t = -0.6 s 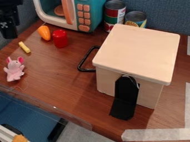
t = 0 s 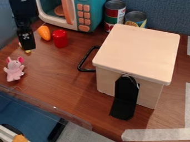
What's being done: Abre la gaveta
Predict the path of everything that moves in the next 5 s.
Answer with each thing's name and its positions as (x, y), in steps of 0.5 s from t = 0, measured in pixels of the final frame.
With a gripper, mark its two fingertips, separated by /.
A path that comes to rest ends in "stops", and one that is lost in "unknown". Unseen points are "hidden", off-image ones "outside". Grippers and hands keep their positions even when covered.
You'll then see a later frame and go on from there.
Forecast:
wooden drawer with red front and black handle: (128, 68) (128, 68) (128, 68) (128, 68) (126, 68) (122, 66) (115, 64) (106, 61) (101, 60) (97, 59) (92, 58)
black robot gripper: (29, 49)/(27, 36) (43, 52)/(49, 46) (56, 54)/(70, 55) (65, 59)/(82, 61) (70, 65)/(84, 65) (73, 65)/(81, 65) (69, 61)/(74, 61) (60, 56)/(65, 57) (53, 53)/(61, 54) (47, 50)/(57, 52) (41, 47)/(54, 50)

